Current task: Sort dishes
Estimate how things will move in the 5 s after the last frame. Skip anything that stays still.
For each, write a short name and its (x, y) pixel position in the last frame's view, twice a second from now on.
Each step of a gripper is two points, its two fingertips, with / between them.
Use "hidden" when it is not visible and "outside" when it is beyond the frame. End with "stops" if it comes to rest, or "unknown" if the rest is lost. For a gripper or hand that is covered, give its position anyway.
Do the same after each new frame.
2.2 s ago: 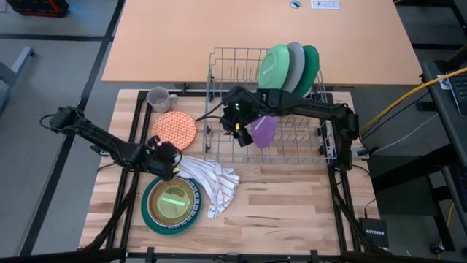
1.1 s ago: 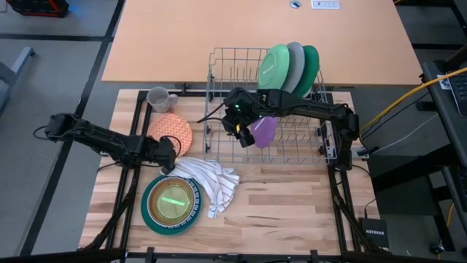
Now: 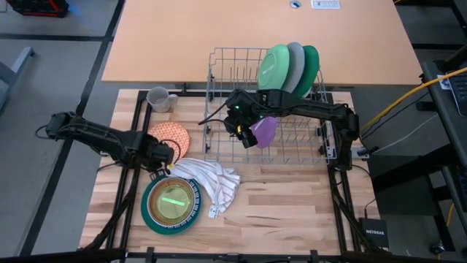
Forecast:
orange patterned plate with white underside: (168, 141) (168, 141) (167, 140) (167, 139) (166, 137) (166, 135) (167, 138) (172, 141) (177, 144) (180, 146) (181, 150)
translucent green plate: (173, 201) (173, 201) (173, 201) (173, 196) (173, 189) (172, 186) (172, 193) stops
brown plate: (171, 202) (171, 202) (171, 202) (171, 198) (171, 194) (171, 193) (173, 197) stops
robot's left gripper: (155, 165)/(157, 167) (157, 159)/(159, 167) (158, 160)/(160, 169) (160, 155)/(162, 162) (162, 156)/(162, 160) (164, 156)/(164, 156) (163, 156)/(163, 156) (167, 158)/(167, 158) (170, 160)/(170, 160) (173, 161)/(173, 161) (174, 165)/(174, 165)
robot's right gripper: (231, 136)/(226, 125) (231, 136)/(226, 125) (233, 137)/(229, 126) (233, 137)/(229, 126) (233, 137)/(229, 126) (233, 137)/(229, 126) (232, 137)/(228, 126) (223, 141)/(218, 131) (210, 148)/(204, 138) (203, 160)/(197, 149) (203, 162)/(197, 152)

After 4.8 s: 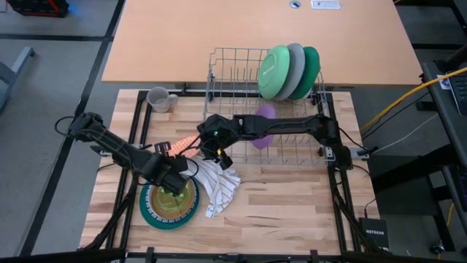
orange patterned plate with white underside: (181, 148) (180, 153) (180, 156) (179, 159) (178, 164) (177, 169) (174, 173) (171, 173) (177, 163) (198, 147) (220, 134)
robot's left gripper: (175, 164)/(175, 164) (172, 168)/(172, 168) (169, 172)/(169, 172) (171, 176)/(171, 176) (168, 180)/(168, 180) (163, 182)/(163, 186) (156, 179)/(156, 182) (151, 172)/(151, 172) (153, 161)/(153, 161) (156, 145)/(156, 145) (162, 142)/(162, 142)
robot's right gripper: (203, 160)/(197, 150) (196, 160)/(190, 150) (198, 170)/(191, 160) (196, 170)/(190, 162) (193, 174)/(192, 173) (191, 179)/(191, 178) (191, 178)/(190, 177) (187, 177)/(187, 176) (185, 165)/(185, 164) (201, 147)/(201, 146) (239, 108)/(240, 108)

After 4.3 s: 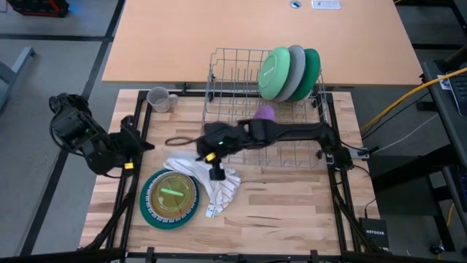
orange patterned plate with white underside: (191, 151) (213, 139) (234, 126) (250, 118) (249, 121) (248, 124) stops
robot's left gripper: (155, 148)/(155, 148) (160, 142)/(160, 142) (167, 147)/(167, 147) stops
robot's right gripper: (196, 157)/(196, 156) (229, 113)/(230, 112) (242, 102)/(243, 102) (249, 104)/(250, 104) (247, 106)/(248, 106) (243, 114)/(243, 114) (241, 114)/(242, 114) (243, 111)/(244, 111) stops

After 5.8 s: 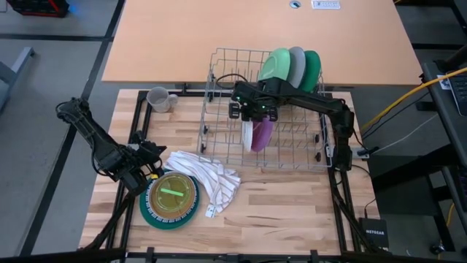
robot's left gripper: (167, 148)/(167, 148) (167, 148)/(167, 148) (166, 148)/(167, 148) (166, 148)/(167, 149) (166, 149)/(166, 149) (170, 164)/(170, 165) (170, 188)/(170, 188) (178, 200)/(178, 200) (175, 207)/(175, 212) (171, 213)/(171, 219) (179, 207)/(180, 212)
robot's right gripper: (245, 120)/(248, 120) (244, 123)/(249, 123) (250, 129)/(257, 128) (255, 120)/(261, 119) (254, 105)/(260, 104) (237, 109)/(241, 104) (231, 137)/(231, 129) (242, 164)/(242, 157) (257, 197)/(255, 190) (254, 200)/(253, 192) (252, 201)/(251, 193)

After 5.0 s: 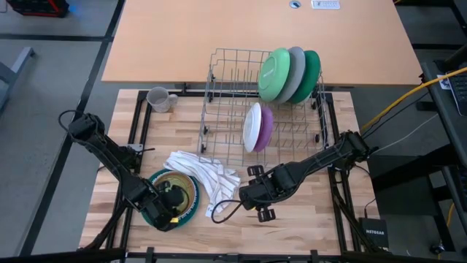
robot's left gripper: (179, 207)/(180, 212) (184, 204)/(185, 209) (184, 204)/(186, 209) (179, 201)/(180, 206) (176, 199)/(178, 204) (167, 205)/(168, 211) (156, 207)/(156, 213) (156, 207)/(155, 212) (157, 206)/(156, 211) (159, 204)/(159, 210) (165, 200)/(165, 205)

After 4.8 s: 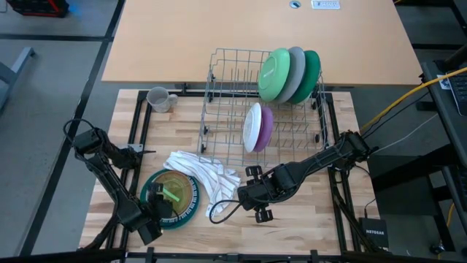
robot's left gripper: (163, 201)/(163, 207) (170, 195)/(169, 200) (176, 191)/(175, 196) (180, 185)/(180, 190) (183, 180)/(183, 185) (183, 181)/(183, 186) (183, 179)/(183, 185) (185, 176)/(185, 181) (185, 173)/(186, 179) (172, 190)/(172, 196) (160, 207)/(158, 213)

